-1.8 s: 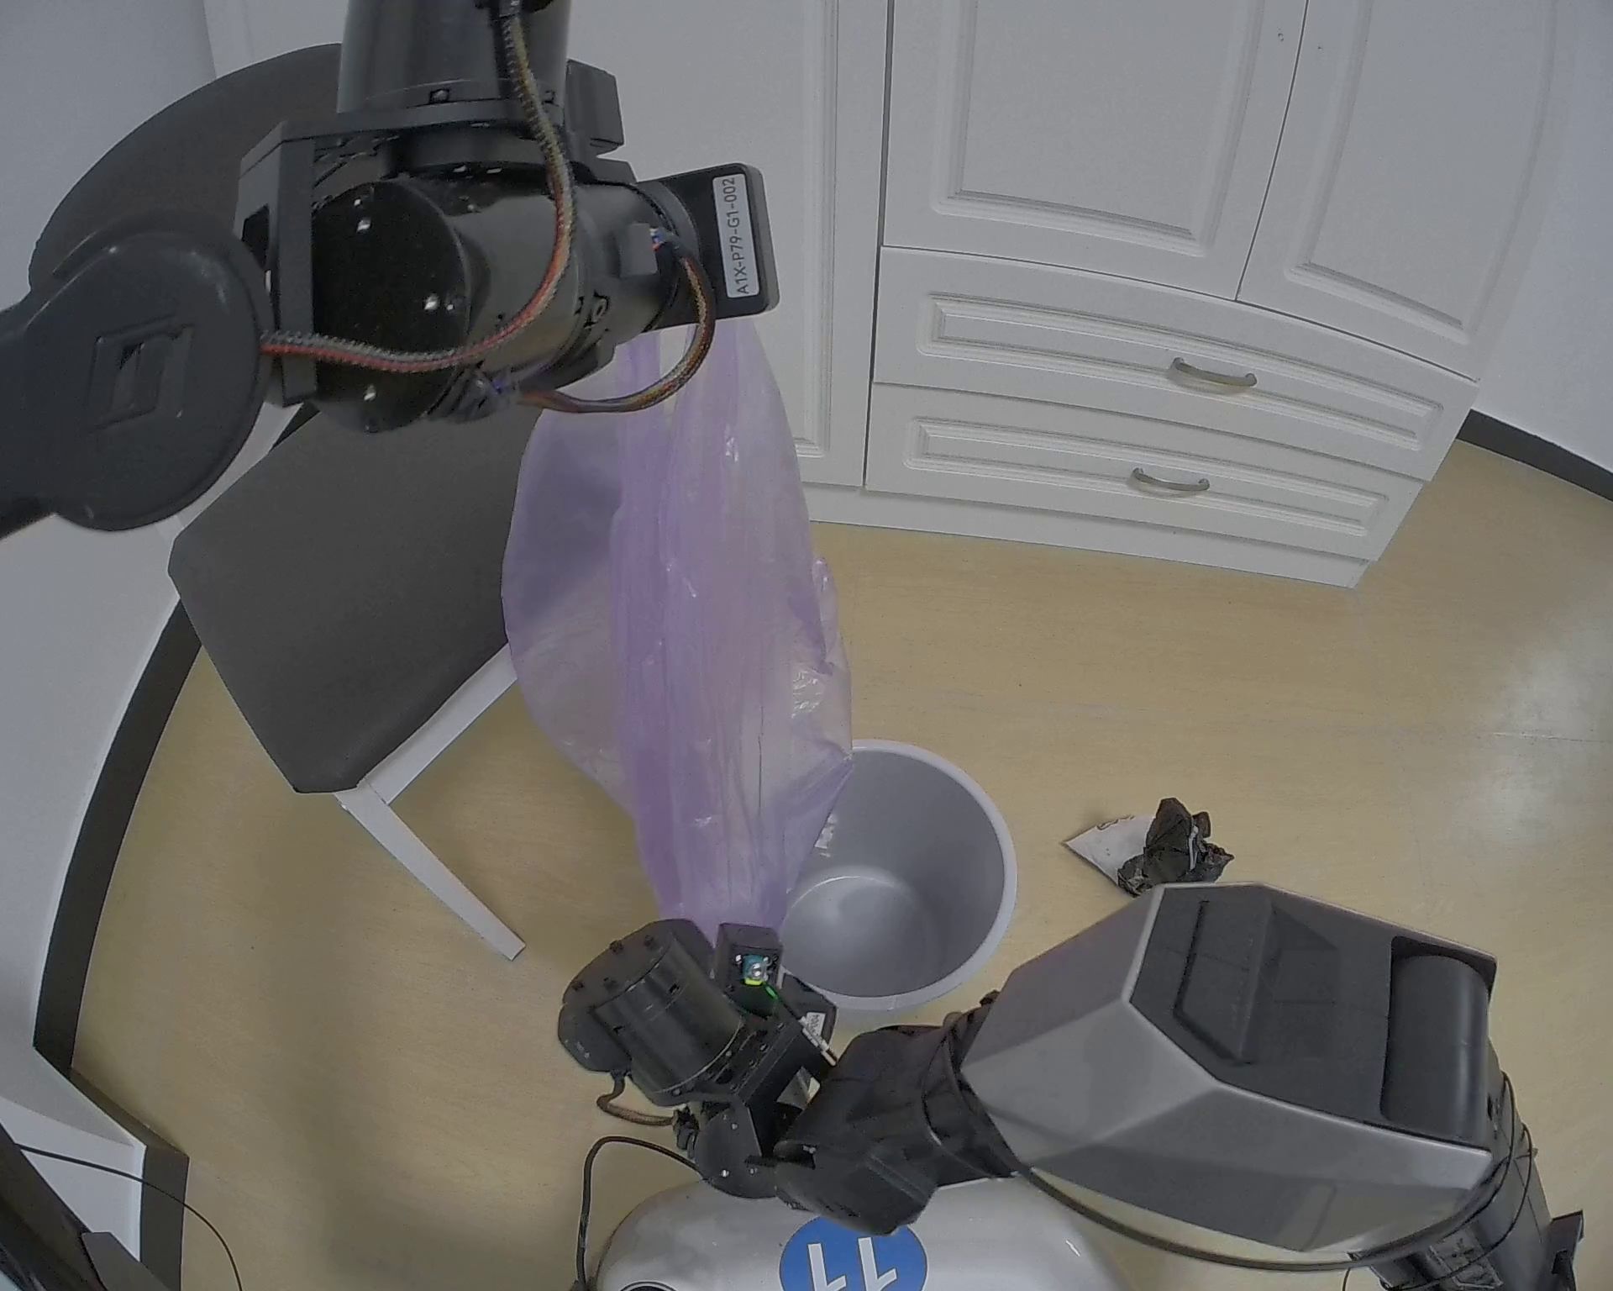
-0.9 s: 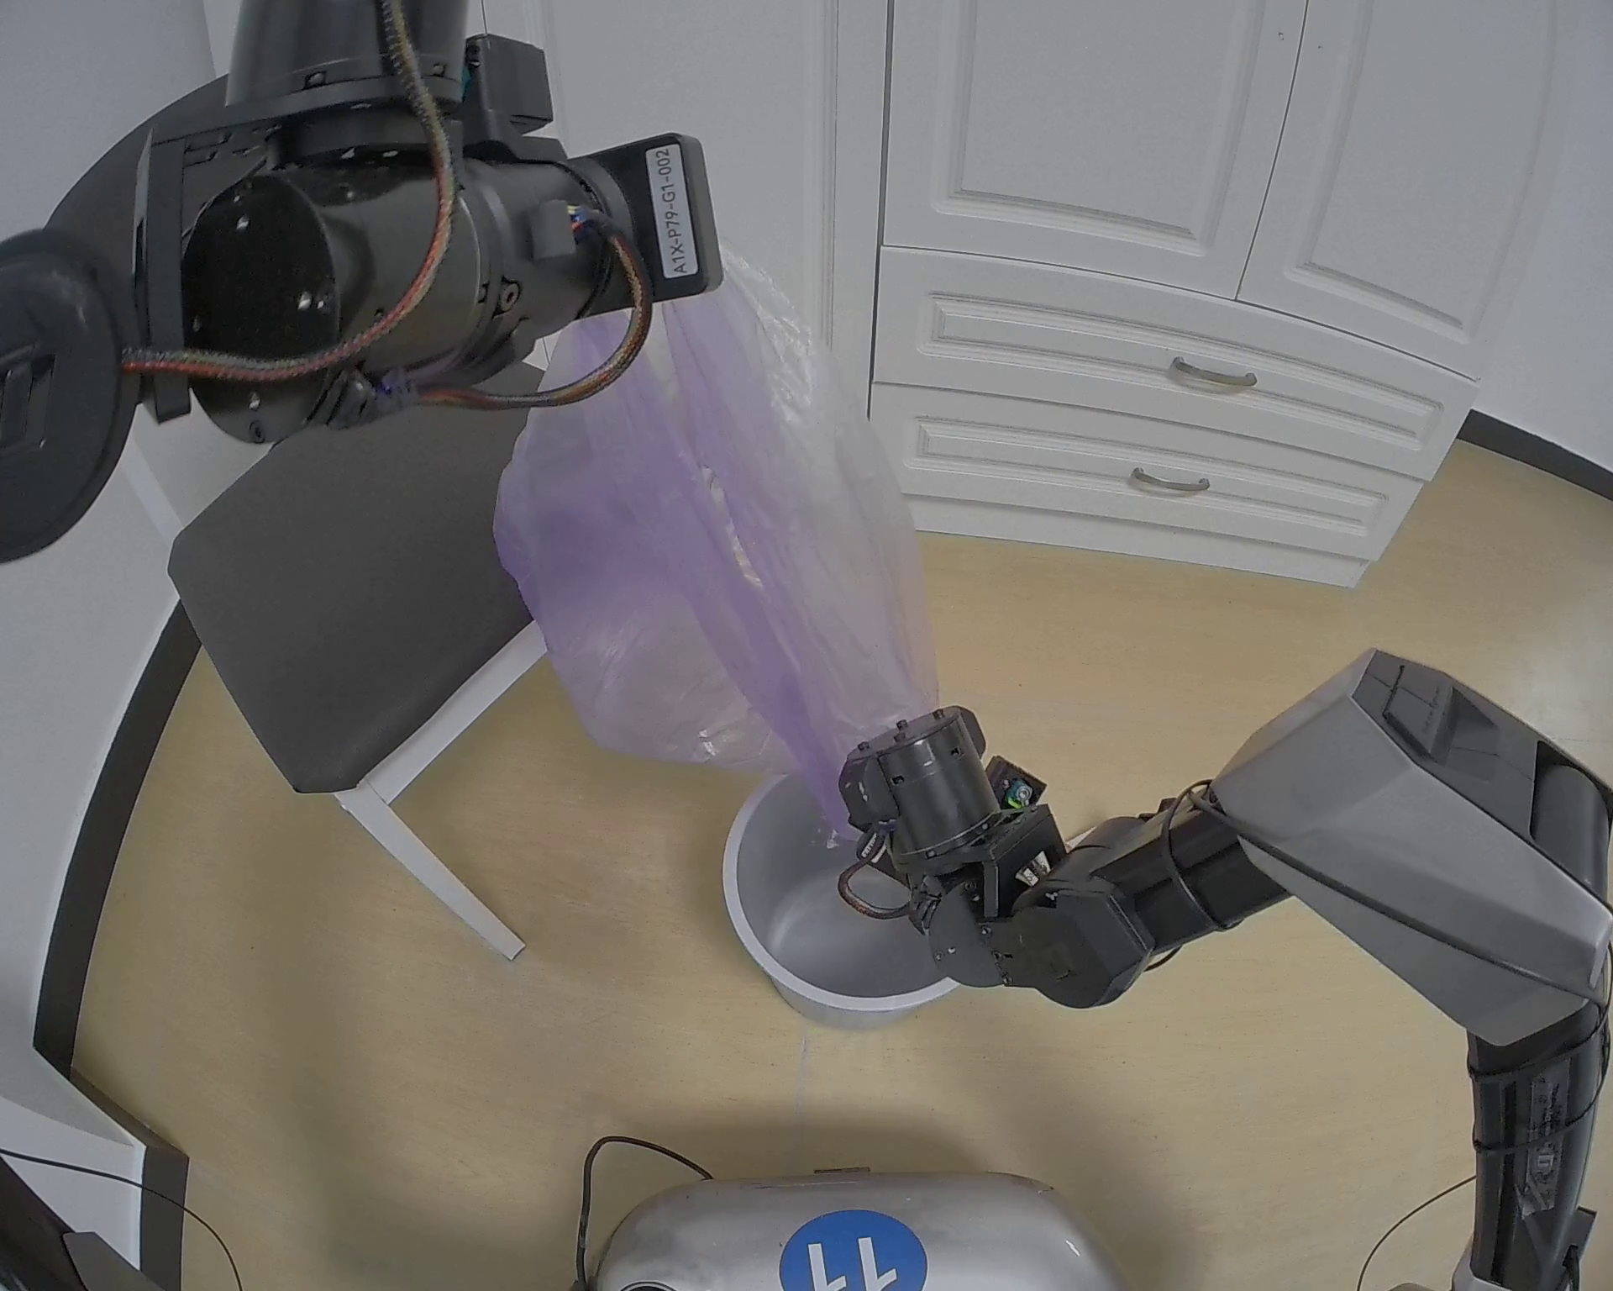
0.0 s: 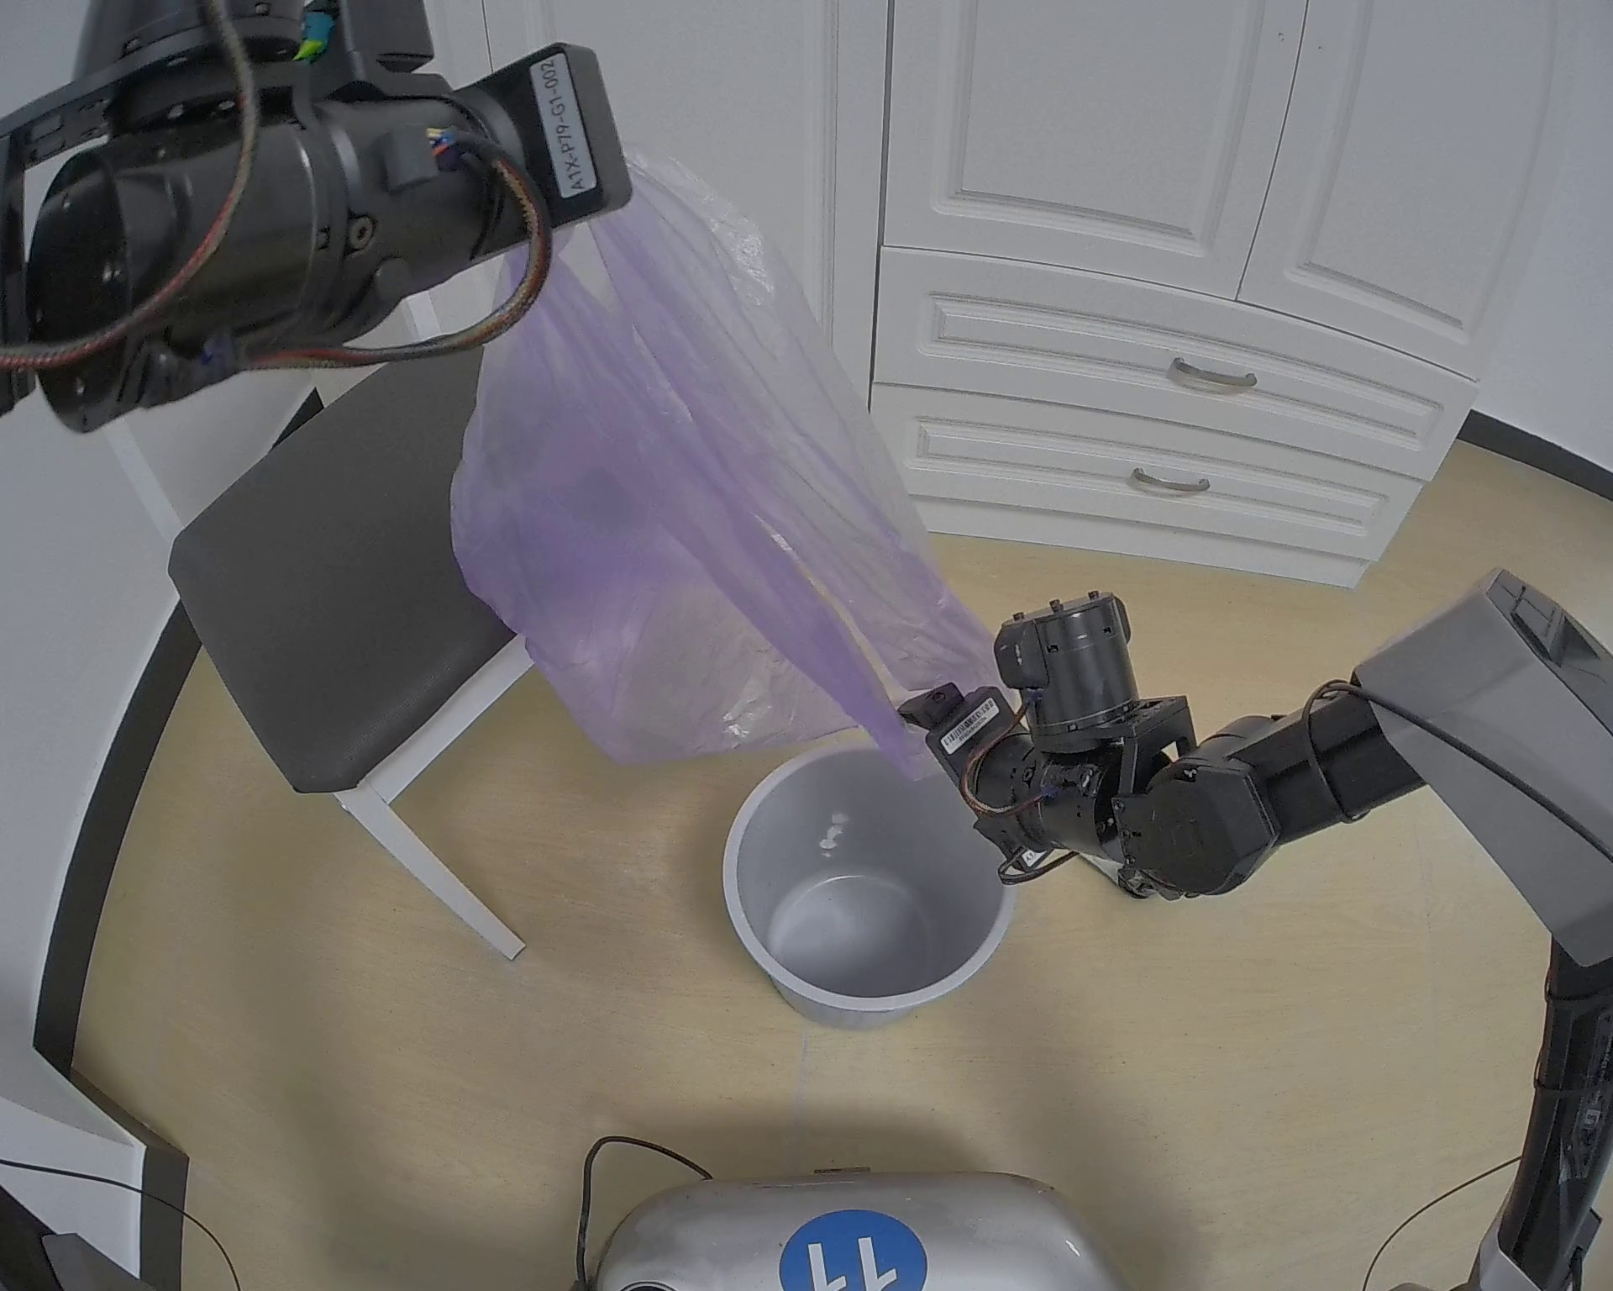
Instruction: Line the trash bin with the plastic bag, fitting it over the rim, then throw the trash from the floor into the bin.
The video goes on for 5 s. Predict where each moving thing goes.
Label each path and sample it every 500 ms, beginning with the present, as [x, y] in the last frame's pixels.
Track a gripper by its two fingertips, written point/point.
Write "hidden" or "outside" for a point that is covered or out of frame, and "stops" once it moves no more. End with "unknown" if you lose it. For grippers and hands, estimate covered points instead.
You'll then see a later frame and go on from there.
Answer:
purple plastic bag: [691, 504] [668, 492] [676, 544] [736, 619] [808, 698] [880, 778] [890, 797] [882, 802] [880, 779] [919, 746] [943, 808]
robot's left gripper: [572, 178]/[584, 173] [540, 160]/[552, 155] [547, 178]/[559, 172] [494, 362]/[504, 358] [523, 562]/[532, 558] [486, 648]/[494, 645] [476, 658]/[483, 655] [444, 652]/[452, 649] [504, 594]/[511, 591] [736, 558]/[746, 556] [858, 655]/[867, 653]
robot's right gripper: [912, 715]/[986, 819] [895, 682]/[963, 788] [918, 738]/[922, 743] [997, 726]/[1003, 730] [1192, 730]/[1199, 730] [1299, 771]/[1305, 769] [1298, 792]/[1304, 790] [1315, 802]/[1321, 800] [1271, 755]/[1278, 752] [1176, 666]/[1183, 664] [1132, 776]/[1138, 772]

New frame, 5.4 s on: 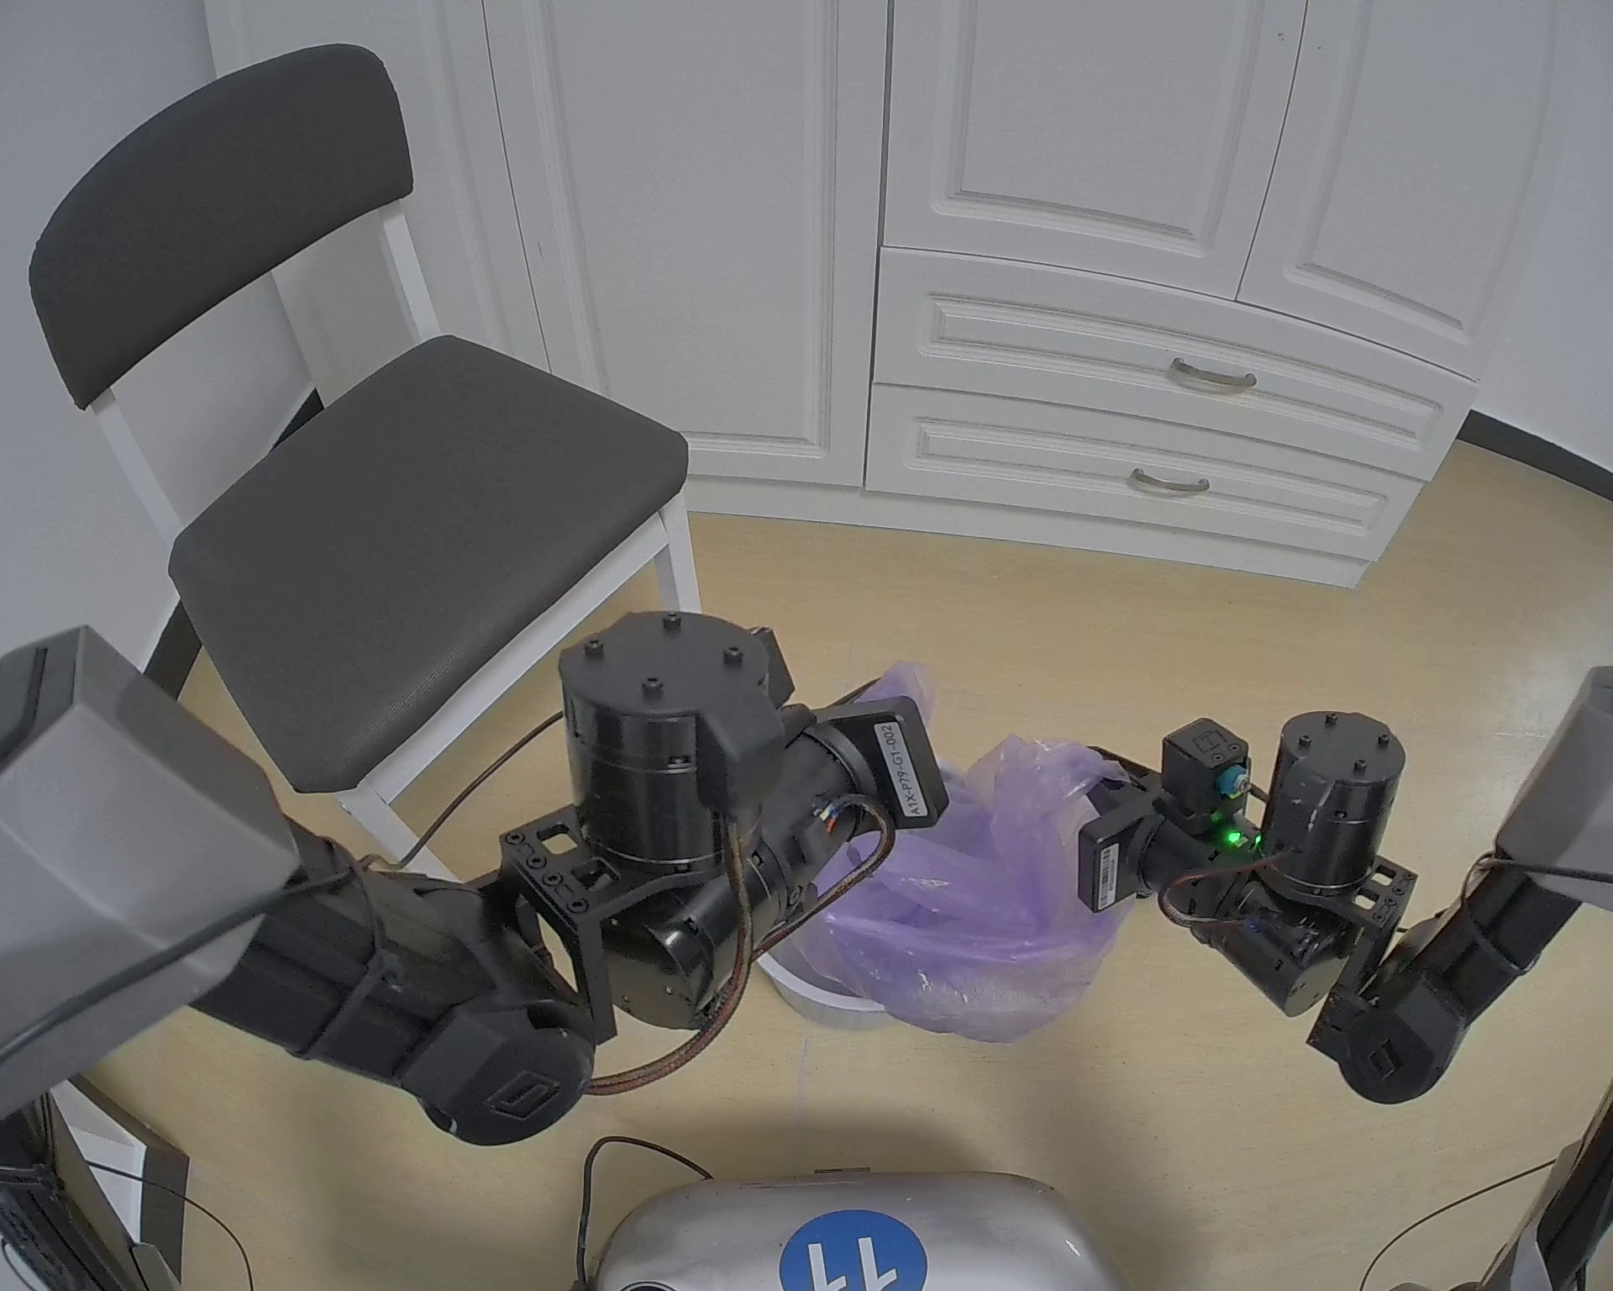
purple plastic bag: [958, 877] [909, 880] [908, 883] [923, 884] [940, 885] [909, 889] [889, 890] [881, 888] [881, 882] [885, 875] [895, 862]
robot's left gripper: [885, 688]/[894, 686] [879, 707]/[888, 705] [903, 713]/[911, 711] [921, 749]/[928, 746] [913, 784]/[919, 782] [892, 796]/[898, 794] [853, 789]/[859, 786] [900, 810]/[906, 807] [824, 757]/[830, 754] [722, 759]/[728, 757] [630, 785]/[636, 785]
robot's right gripper: [1077, 760]/[1084, 757] [1001, 803]/[1007, 800] [1007, 819]/[1013, 816] [1044, 803]/[1050, 801] [1088, 753]/[1094, 751] [1035, 765]/[1041, 763] [915, 797]/[921, 797] [975, 774]/[981, 776] [1012, 751]/[1017, 752] [1076, 771]/[1082, 771] [1168, 792]/[1174, 791]

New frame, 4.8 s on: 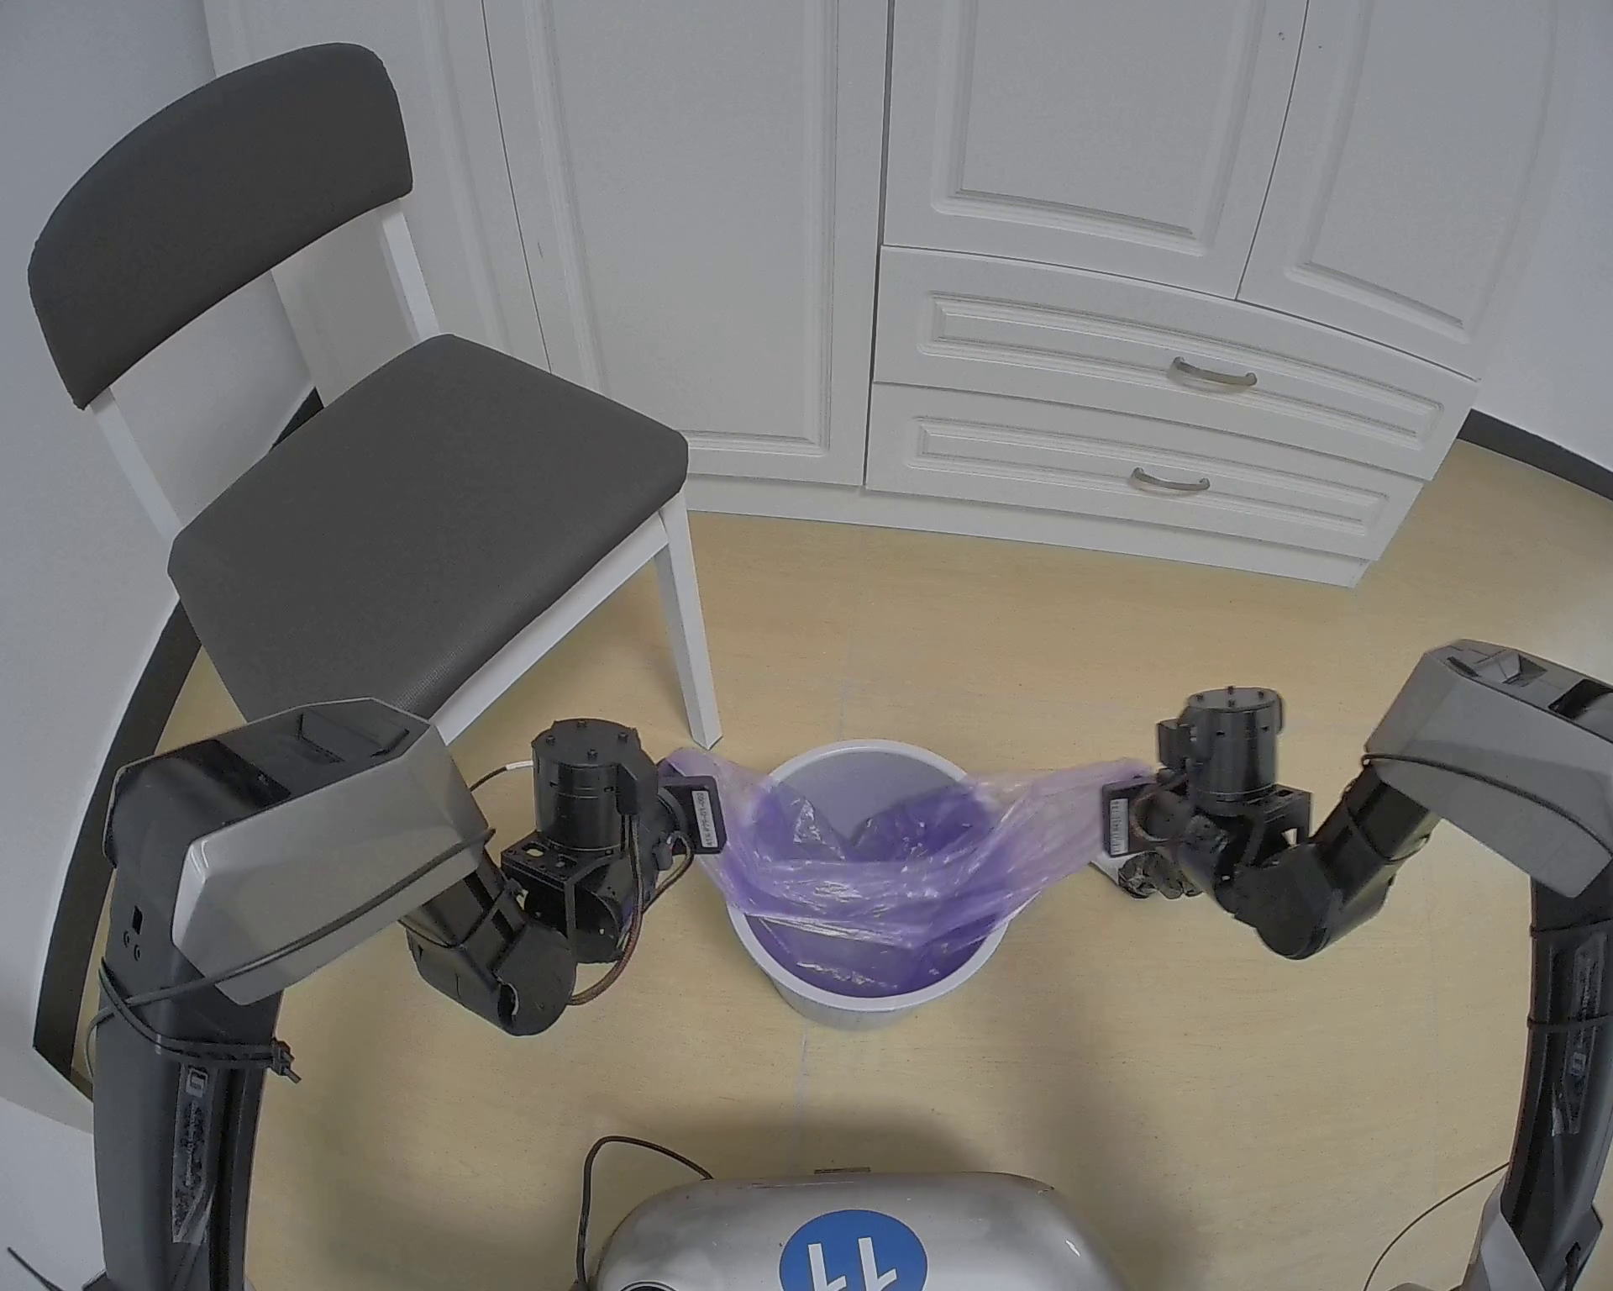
purple plastic bag: [892, 872] [892, 865] [898, 876] [913, 893] [915, 894] [913, 890] [910, 885] [901, 896] [902, 922] [895, 926] [877, 911]
robot's left gripper: [670, 765]/[676, 764] [607, 804]/[613, 804] [600, 819]/[607, 819] [643, 869]/[649, 870] [653, 944]/[659, 946] [653, 974]/[659, 977] [654, 887]/[660, 889] [642, 872]/[649, 873] [636, 961]/[642, 963] [645, 973]/[651, 976] [646, 937]/[652, 939]
robot's right gripper: [1136, 779]/[1141, 778] [1182, 812]/[1187, 811] [1193, 836]/[1197, 833] [1193, 878]/[1198, 874] [1207, 922]/[1211, 918] [1216, 946]/[1220, 941] [1193, 854]/[1198, 850] [1123, 852]/[1128, 850] [1166, 939]/[1171, 936] [1167, 946]/[1172, 942] [1117, 859]/[1123, 856]

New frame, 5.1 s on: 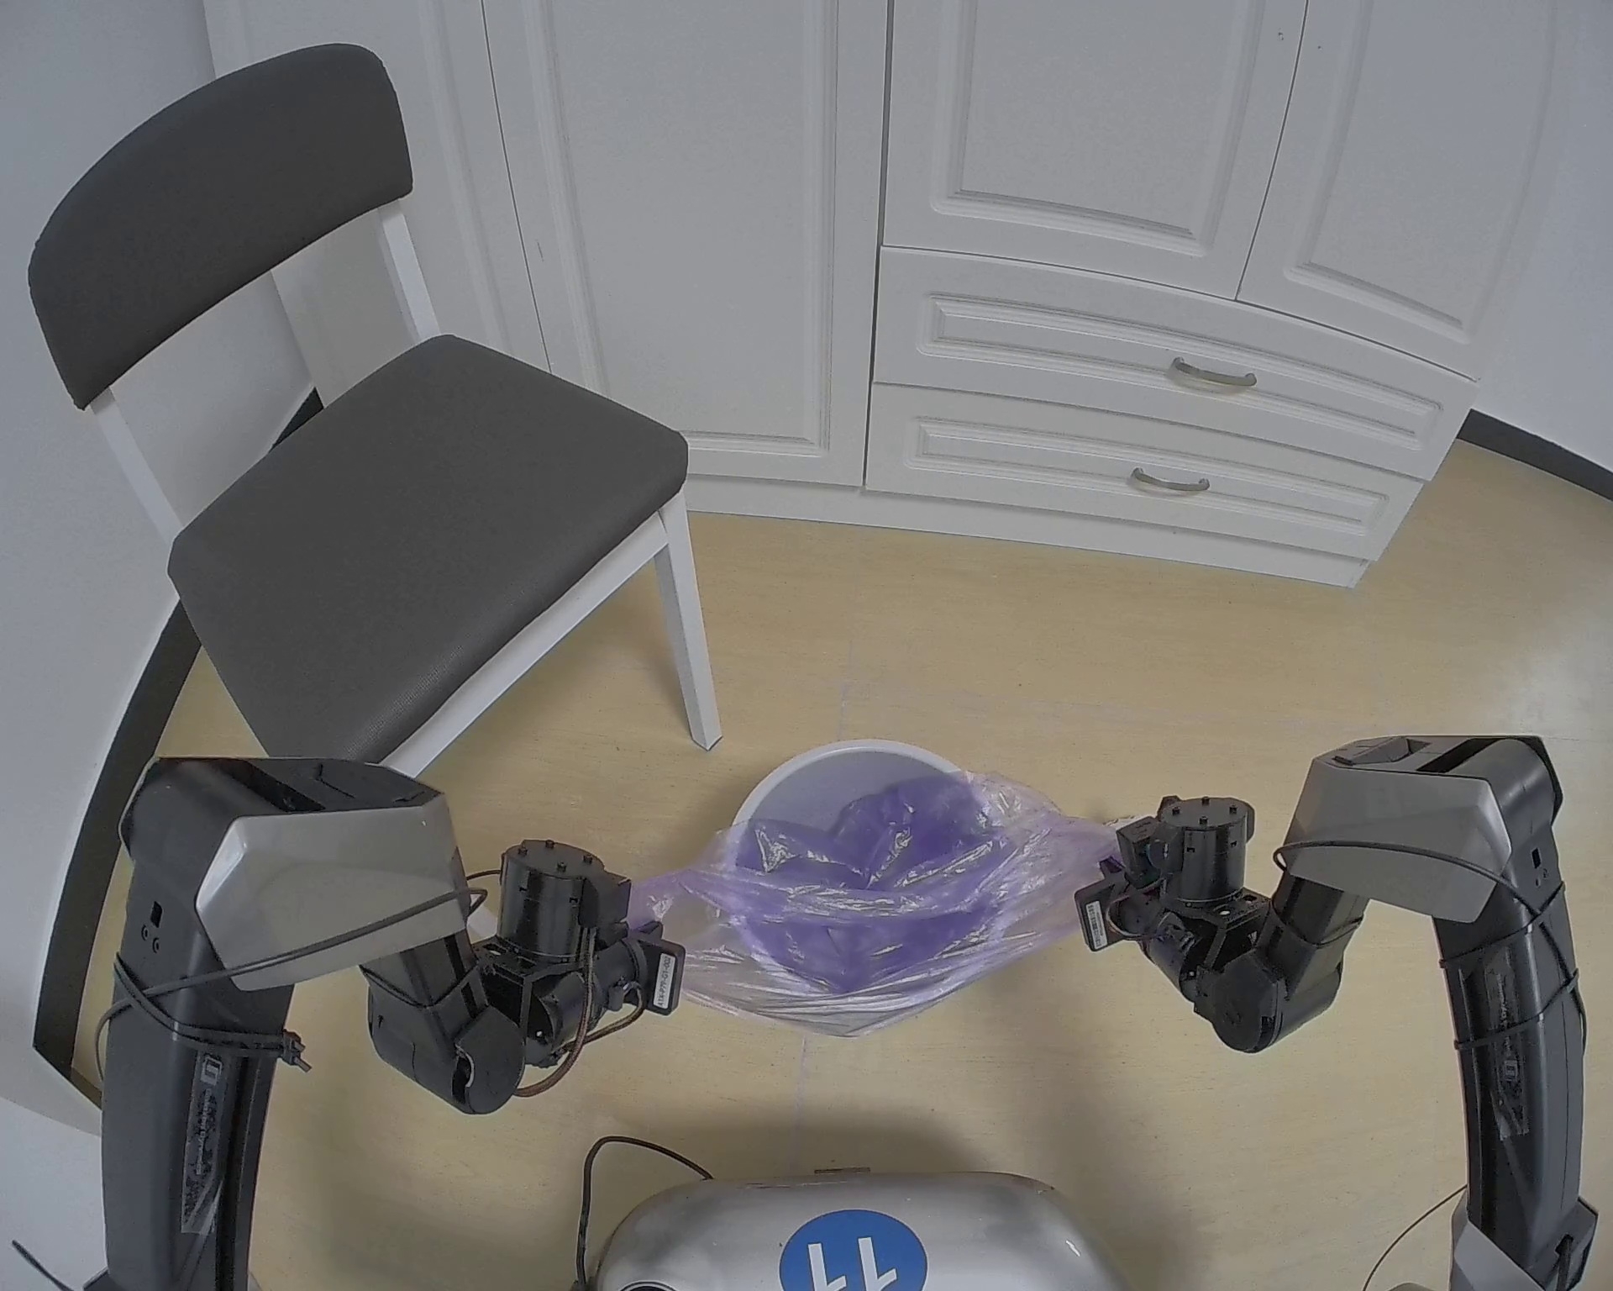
robot's left gripper: [651, 924]/[657, 926] [631, 945]/[636, 948] [646, 968]/[651, 971] [655, 995]/[661, 999] [654, 997]/[660, 1000] [650, 1000]/[655, 1003] [649, 1000]/[655, 1003] [645, 989]/[650, 993] [641, 980]/[646, 984] [639, 971]/[645, 975] [590, 940]/[691, 999]
robot's right gripper: [1108, 861]/[1113, 858] [1099, 864]/[1104, 862] [1058, 863]/[1063, 860] [1030, 881]/[1034, 878] [1027, 871]/[1030, 867] [1008, 873]/[1012, 869] [1003, 880]/[1013, 869] [1010, 911]/[1082, 829] [1061, 858]/[1135, 783] [1041, 834]/[1125, 754] [912, 965]/[981, 860]

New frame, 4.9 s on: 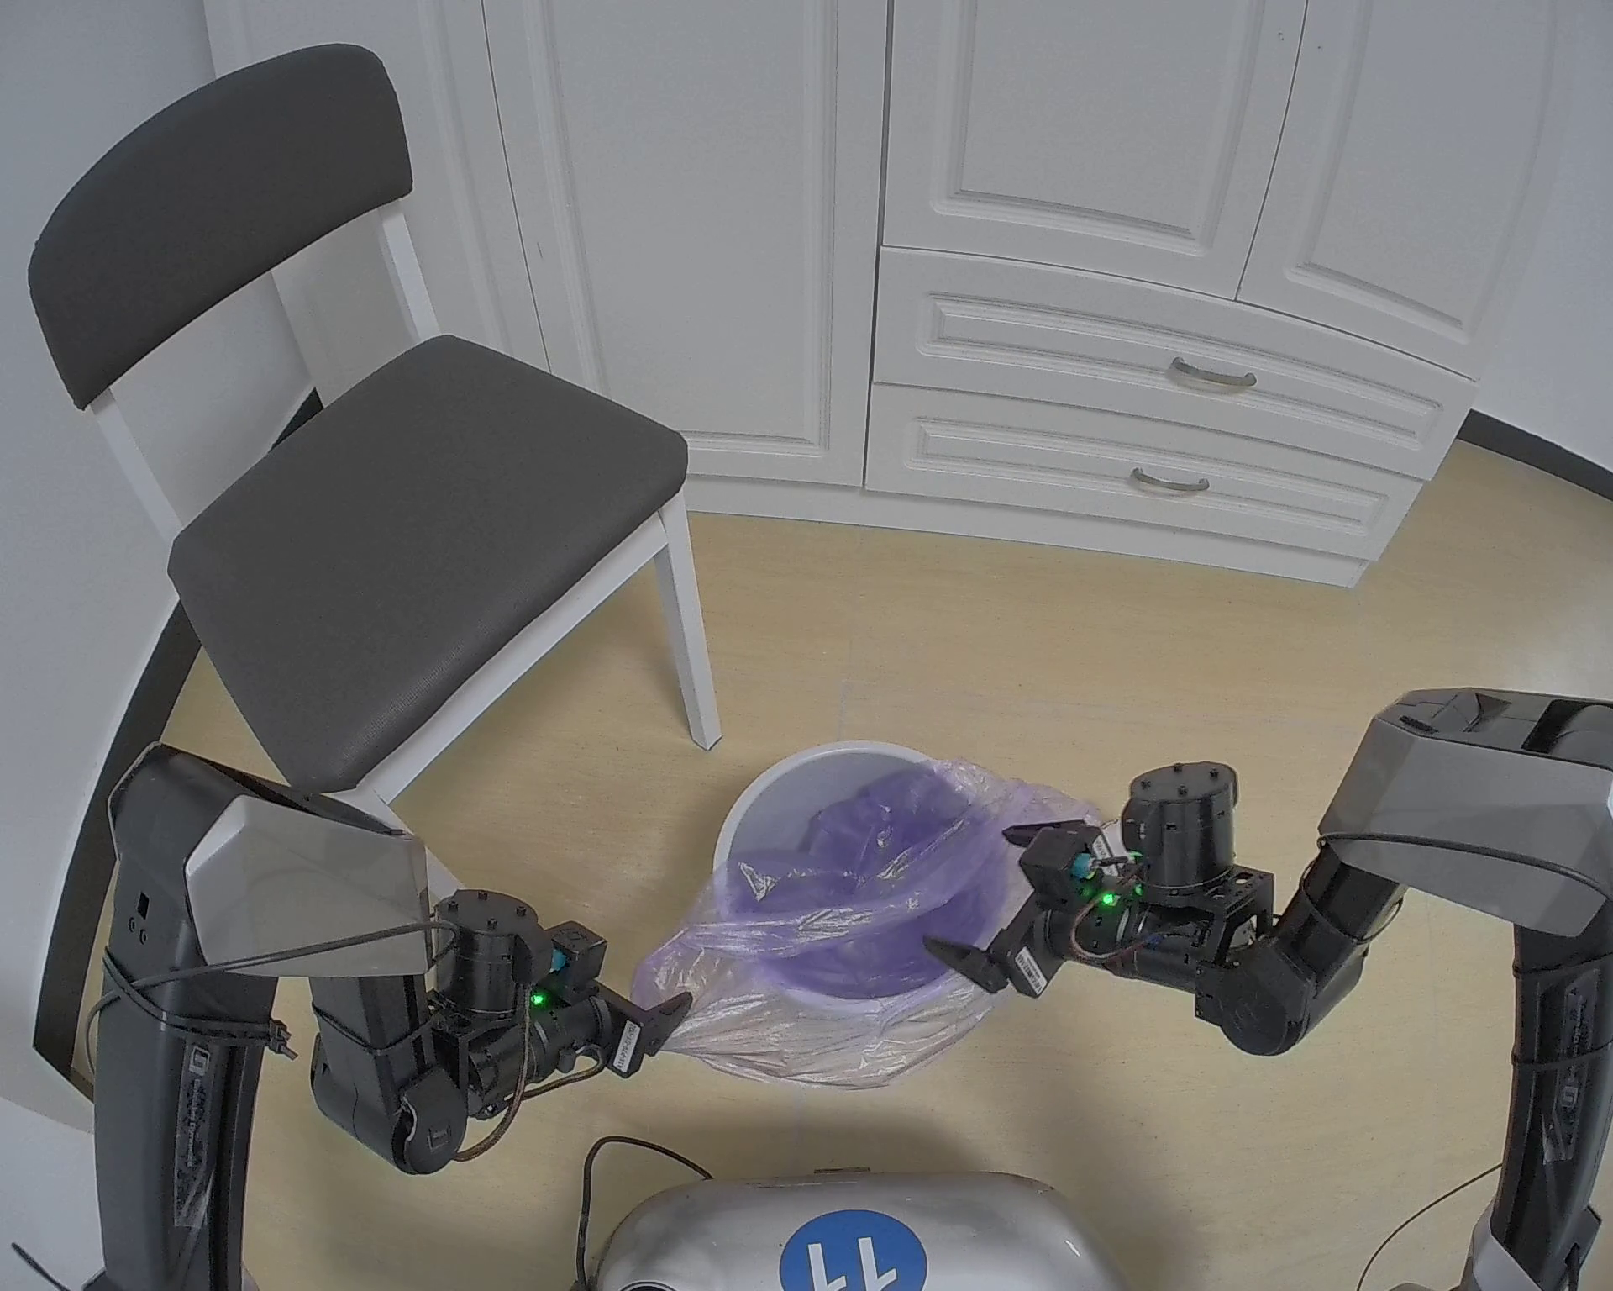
purple plastic bag: [870, 925] [865, 924] [864, 923] [864, 922] [857, 906] [846, 883] stops
robot's left gripper: [602, 947]/[685, 997] [571, 912]/[676, 976] [560, 893]/[667, 956] [558, 887]/[665, 950] [548, 862]/[657, 924] [553, 857]/[662, 919] [555, 858]/[664, 920] [557, 858]/[666, 921] [564, 852]/[675, 913] [574, 825]/[686, 868] [584, 840]/[695, 884]
robot's right gripper: [930, 941]/[1005, 841] [848, 929]/[903, 808] [845, 972]/[893, 852] [844, 962]/[888, 860] [835, 777]/[839, 772] [765, 684]/[769, 680] [735, 716]/[755, 699] [714, 806]/[802, 717] [780, 812]/[899, 743] [854, 810]/[970, 776] [861, 819]/[975, 786]

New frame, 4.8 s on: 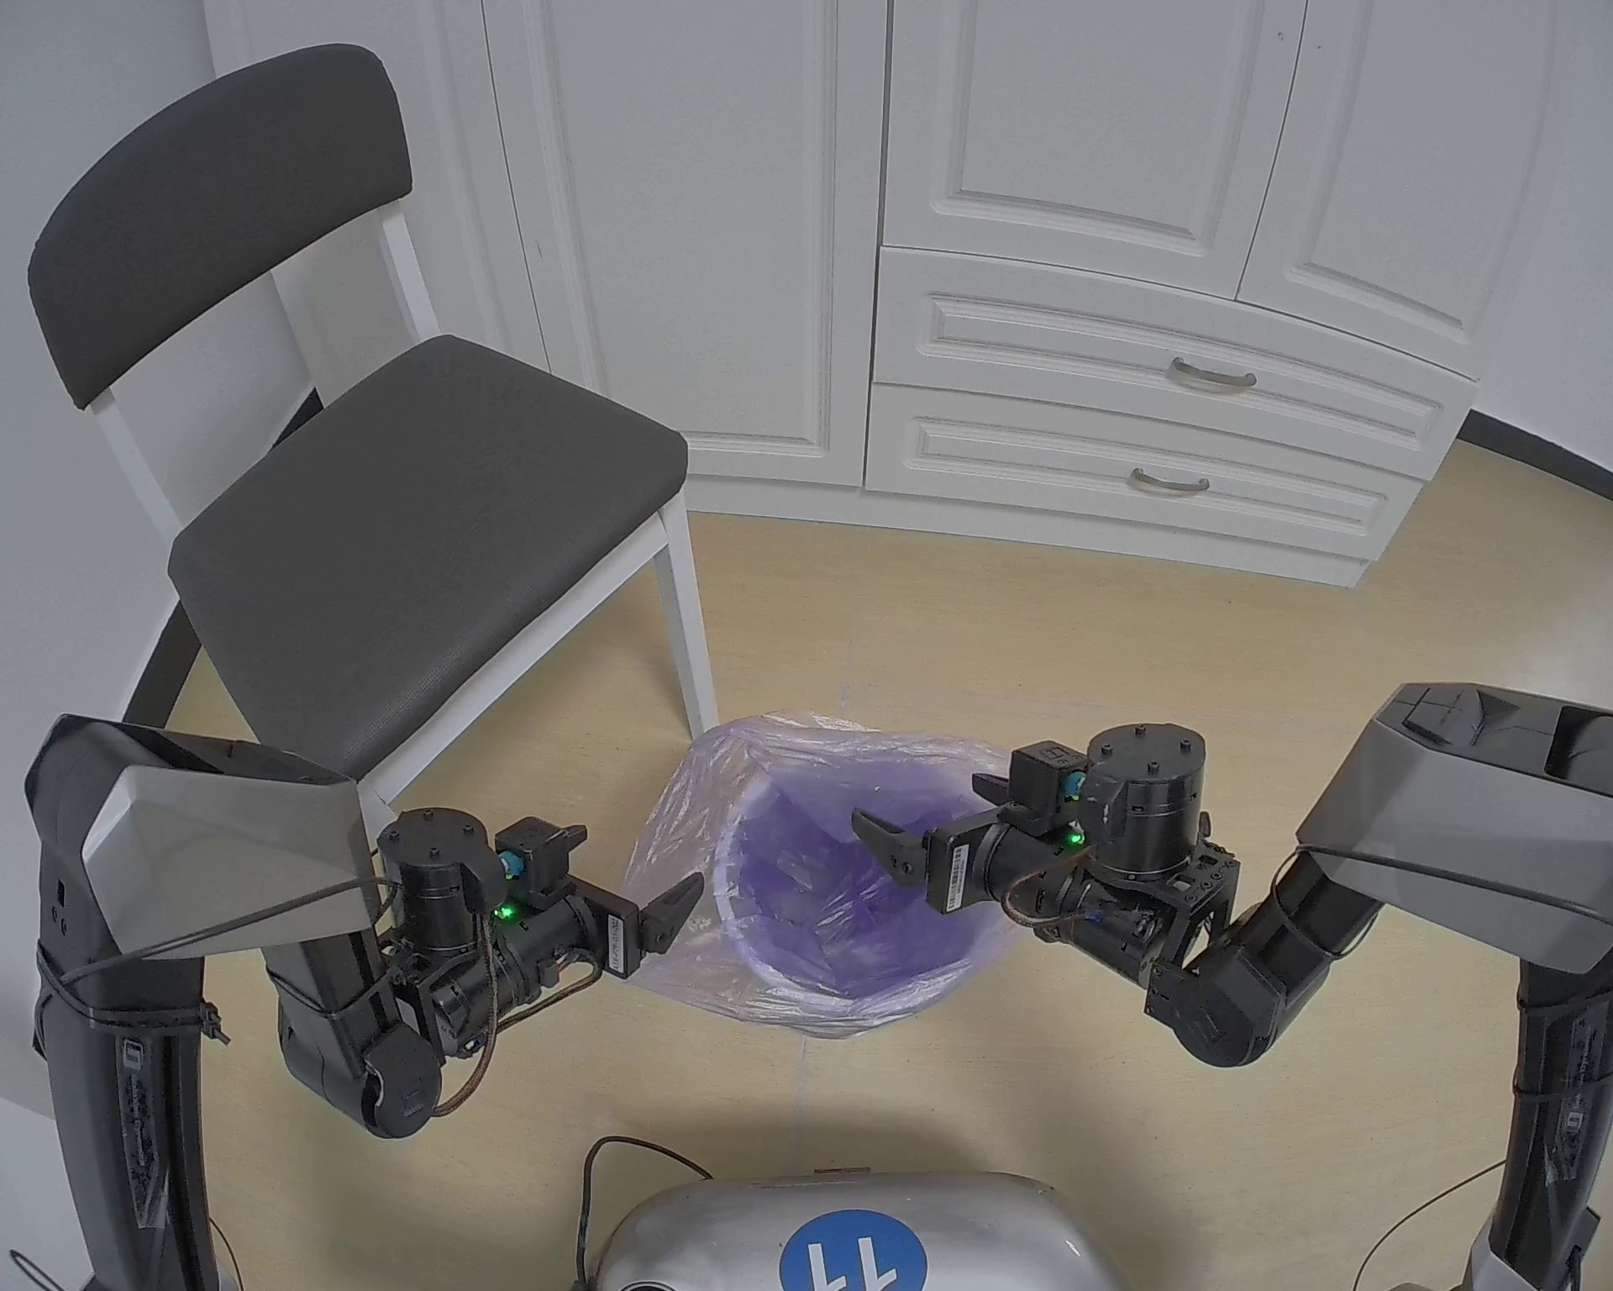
robot's left gripper: [584, 833]/[695, 877] [554, 834]/[668, 874] [511, 824]/[626, 872] [523, 831]/[638, 880] [531, 822]/[646, 865] [536, 795]/[651, 826] [546, 782]/[659, 804] [550, 823]/[656, 844] [543, 846]/[650, 867] [552, 861]/[665, 895] [596, 933]/[704, 981]
robot's right gripper: [858, 817]/[972, 783] [873, 848]/[984, 815] [883, 838]/[993, 807] [940, 838]/[1046, 807] [987, 802]/[1088, 781] [978, 778]/[1076, 772] [964, 740]/[1059, 751] [971, 761]/[1063, 773] [978, 751]/[1069, 768] [1020, 814]/[1120, 807] [1018, 896]/[1114, 874]

